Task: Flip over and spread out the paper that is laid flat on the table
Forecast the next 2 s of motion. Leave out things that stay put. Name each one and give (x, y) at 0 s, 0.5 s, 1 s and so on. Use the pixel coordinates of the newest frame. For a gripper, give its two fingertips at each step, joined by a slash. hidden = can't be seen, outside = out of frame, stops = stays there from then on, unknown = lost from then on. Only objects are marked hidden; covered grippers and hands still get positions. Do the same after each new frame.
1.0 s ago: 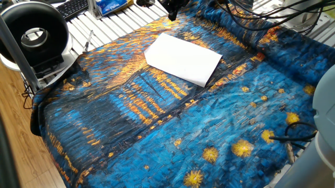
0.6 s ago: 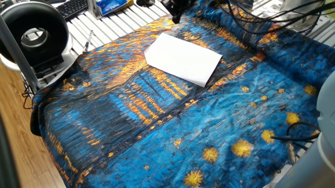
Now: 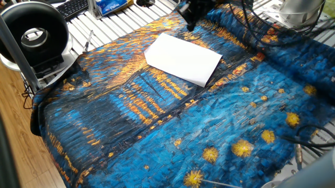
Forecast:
gripper: (189, 29)/(190, 29) (200, 38)/(200, 38) (203, 44)/(203, 44) (203, 47)/(204, 47) (204, 48)/(204, 48)

